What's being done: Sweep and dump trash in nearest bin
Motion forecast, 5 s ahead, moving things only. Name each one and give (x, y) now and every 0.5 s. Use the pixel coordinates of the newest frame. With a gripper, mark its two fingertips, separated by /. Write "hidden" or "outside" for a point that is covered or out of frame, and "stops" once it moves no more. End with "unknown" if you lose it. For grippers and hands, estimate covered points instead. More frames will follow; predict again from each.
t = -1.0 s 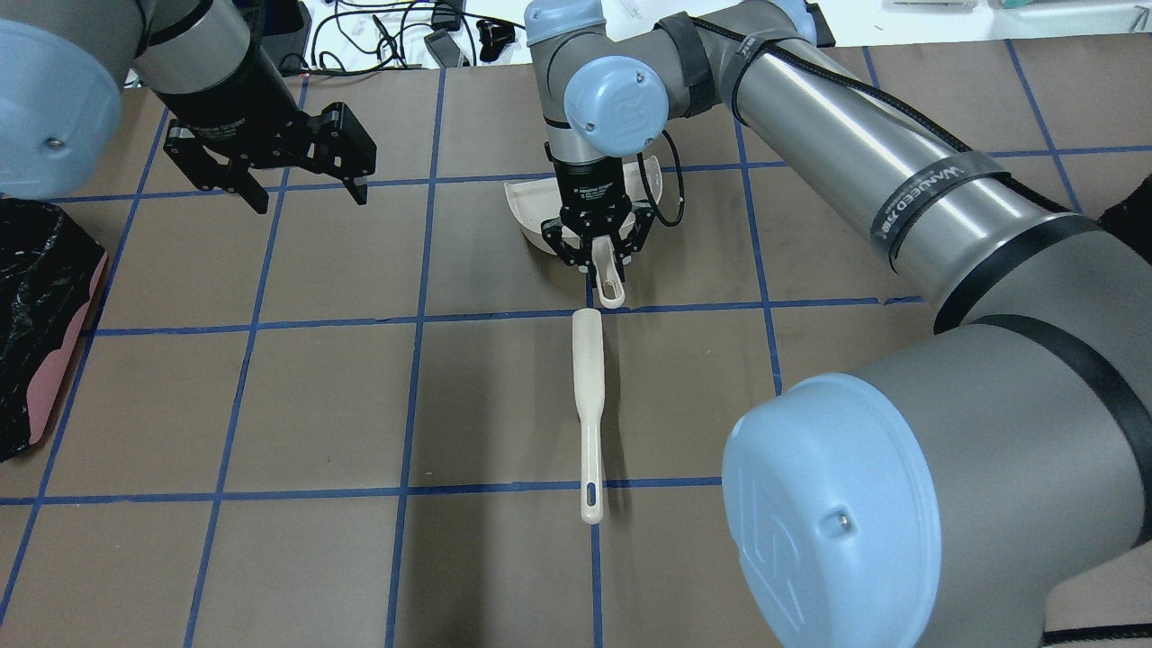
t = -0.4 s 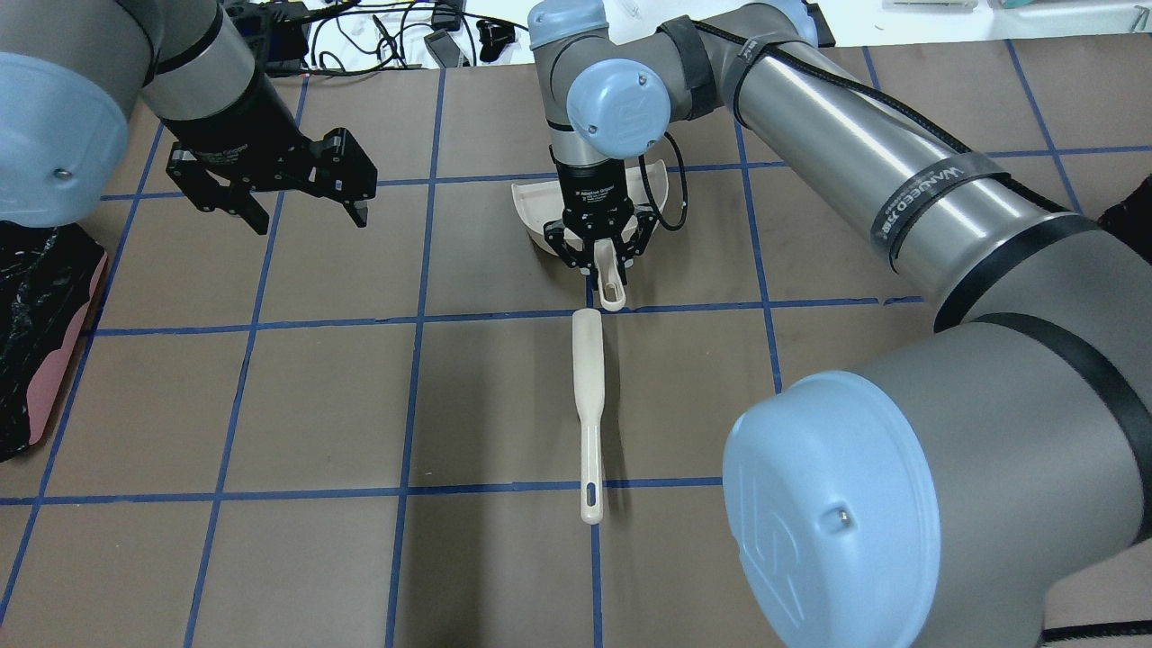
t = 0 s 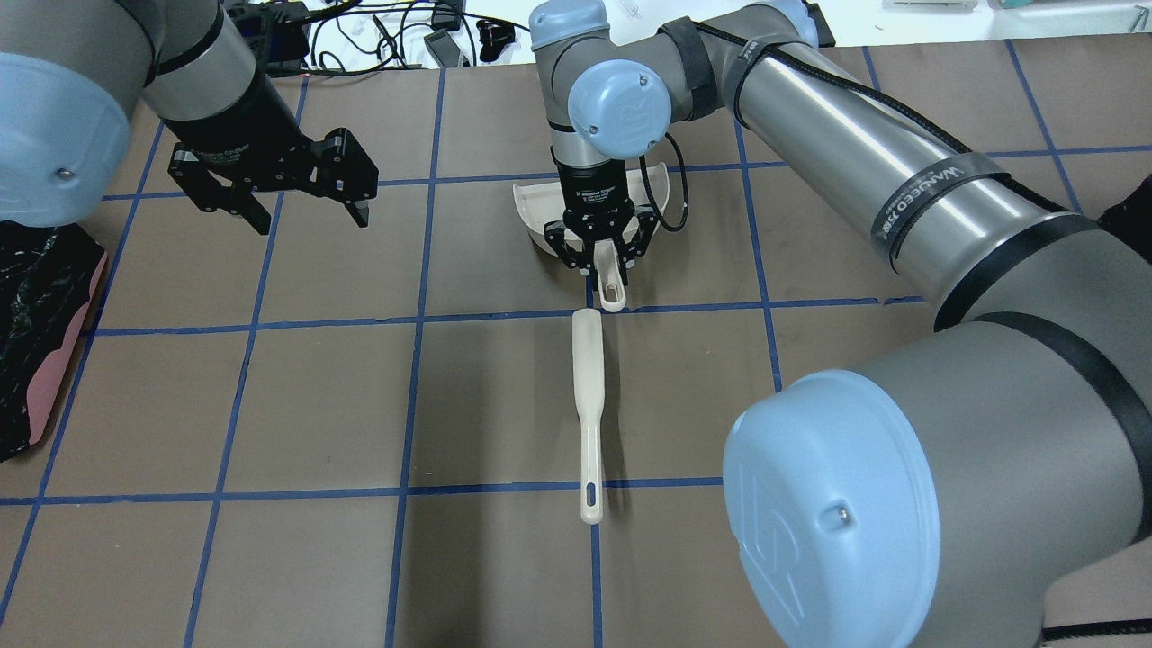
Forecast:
robot's left gripper: (270, 227)/(361, 220) (270, 232)/(361, 225) (274, 236)/(365, 223) (277, 237)/(367, 224) (261, 225)/(354, 224) (251, 231)/(346, 232) (256, 238)/(350, 239) (256, 240)/(350, 240) (254, 242)/(349, 242) stops
robot's right gripper: (598, 287)/(622, 283) (596, 257)/(664, 249) (685, 199)/(773, 197) (756, 192)/(858, 194) (758, 151)/(861, 156) stops

